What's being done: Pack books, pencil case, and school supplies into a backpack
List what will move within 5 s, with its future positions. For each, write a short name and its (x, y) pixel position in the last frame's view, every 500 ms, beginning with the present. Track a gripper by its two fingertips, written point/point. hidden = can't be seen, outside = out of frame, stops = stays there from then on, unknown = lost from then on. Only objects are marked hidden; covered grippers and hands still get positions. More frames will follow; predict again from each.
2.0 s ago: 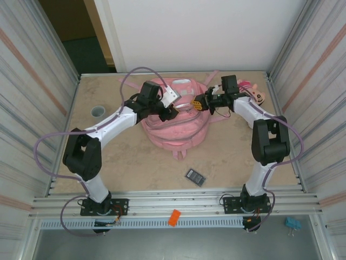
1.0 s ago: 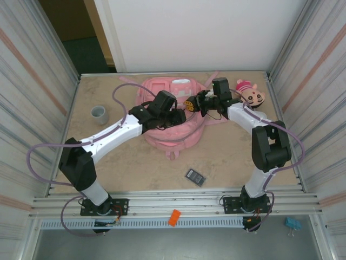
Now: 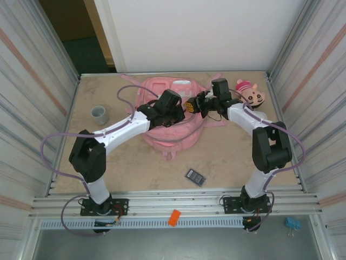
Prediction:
pink backpack: (171, 113) (178, 115) (181, 115) (183, 116) (184, 116) (187, 115) (187, 115) (187, 114) stops
robot's left gripper: (182, 115)/(183, 115) (175, 121)/(175, 121) (170, 122)/(170, 122) (175, 120)/(175, 120) (178, 121)/(178, 121) (168, 121)/(168, 121) (164, 116)/(164, 116) (155, 107)/(163, 109) (149, 109)/(160, 112) (135, 125)/(148, 127) (135, 139)/(147, 139)
robot's right gripper: (186, 104)/(186, 105) (194, 104)/(194, 105) (202, 103)/(205, 110) (193, 108)/(195, 117) (187, 111)/(188, 115) (196, 110)/(196, 111) (196, 106)/(196, 107) (191, 106)/(191, 106) (182, 107)/(186, 111) (189, 138)/(203, 140) (195, 178)/(212, 168)

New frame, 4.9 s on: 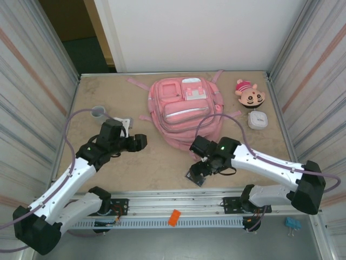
pink backpack: (185, 113) (185, 113) (185, 113) (185, 113) (185, 113) (186, 113) (186, 115) (186, 118) (183, 127) stops
small black rectangular pack: (195, 178) (195, 179) (192, 179) (197, 166) (211, 141) (221, 120) (213, 122) (205, 123) (199, 127) (192, 123) (191, 123)
robot's left gripper: (134, 139)/(147, 139) (134, 140)/(146, 140) (132, 140)/(144, 140) (134, 137)/(147, 139) (169, 121)/(178, 131) (191, 110)/(196, 123) (189, 107)/(191, 111) (191, 109)/(191, 109) (189, 115)/(189, 116) stops
robot's right gripper: (197, 175)/(214, 167) (188, 184)/(201, 172) (188, 182)/(195, 175) (184, 162)/(194, 159) (209, 126)/(217, 131) (221, 112)/(226, 120) (220, 114)/(225, 121) (205, 114)/(209, 122) (200, 121)/(203, 131) (196, 116)/(199, 129) (203, 119)/(206, 131)

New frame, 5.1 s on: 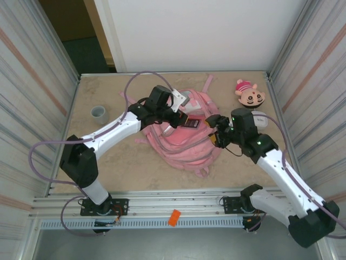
pink backpack: (183, 129) (182, 129) (182, 129) (182, 129) (182, 129) (182, 129) (182, 129) (182, 129) (181, 129) (173, 128) (169, 127)
robot's left gripper: (189, 118)/(189, 118) (188, 123)/(188, 124) (174, 123)/(181, 131) (153, 129)/(158, 139) (158, 132)/(160, 139) (161, 139)/(162, 143) (161, 141)/(161, 141) (161, 143)/(161, 143) (162, 146)/(162, 146) (166, 150)/(166, 150) (161, 139)/(166, 149)
robot's right gripper: (206, 121)/(210, 133) (196, 115)/(201, 129) (194, 120)/(195, 123) (194, 121)/(195, 123) (194, 121)/(195, 123) (194, 121)/(195, 123) (192, 121)/(195, 128) (184, 143)/(187, 148) (179, 138)/(181, 141) (171, 133)/(173, 135) (181, 135)/(186, 140)

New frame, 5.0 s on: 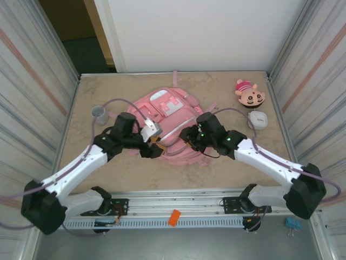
pink backpack: (169, 127) (169, 127) (169, 127) (169, 126) (169, 126) (169, 126) (169, 126) (169, 127) (169, 128) (171, 128) (177, 127)
robot's left gripper: (162, 140)/(166, 149) (157, 139)/(158, 152) (164, 137)/(163, 149) (171, 136)/(171, 137) (177, 136)/(177, 137) (176, 136)/(177, 137) (176, 135)/(177, 136) (173, 134)/(173, 135) (150, 125)/(158, 130) (138, 139)/(147, 135) (145, 112)/(154, 107)
robot's right gripper: (181, 135)/(186, 140) (185, 146)/(192, 149) (184, 141)/(191, 144) (189, 142)/(197, 145) (184, 139)/(193, 140) (180, 135)/(188, 135) (185, 134)/(187, 134) (193, 131)/(194, 131) (192, 139)/(192, 139) (187, 142)/(187, 142) (178, 145)/(178, 145)

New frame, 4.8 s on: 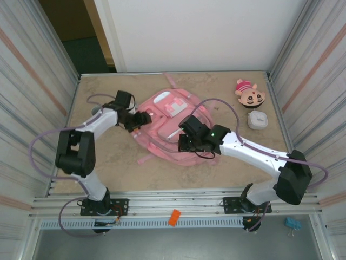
robot's left gripper: (142, 127)/(152, 122) (144, 116)/(151, 109) (159, 135)/(163, 127) (168, 137)/(169, 135) (151, 131)/(152, 130) (143, 128)/(150, 123) (165, 128)/(169, 139) (183, 127)/(183, 138) (182, 137)/(182, 137) (173, 135)/(173, 141) (182, 135)/(183, 145)
robot's right gripper: (182, 144)/(182, 144) (176, 143)/(176, 143) (175, 145)/(176, 145) (176, 144)/(176, 144) (193, 138)/(194, 138) (191, 138)/(192, 138) (190, 138)/(191, 138) (189, 138)/(190, 139) (195, 138)/(195, 138) (191, 137)/(192, 137) (187, 138)/(188, 138)

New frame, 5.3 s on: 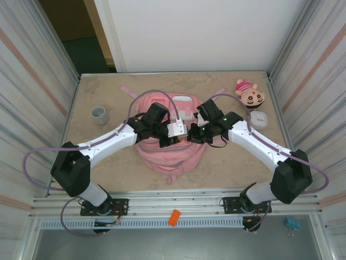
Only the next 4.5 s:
robot's left gripper: (182, 138)/(182, 139) (177, 135)/(177, 135) (176, 134)/(177, 135) (175, 135)/(175, 136) (175, 136)/(175, 137) (162, 120)/(167, 131) (148, 127)/(156, 130) (147, 140)/(156, 140) (130, 129)/(140, 124) (145, 141)/(155, 136)
robot's right gripper: (189, 139)/(189, 139) (183, 134)/(185, 134) (183, 134)/(184, 134) (189, 131)/(189, 131) (187, 131)/(187, 131) (195, 124)/(203, 128) (177, 130)/(183, 133) (178, 138)/(185, 142) (205, 120)/(213, 126) (196, 127)/(204, 133)

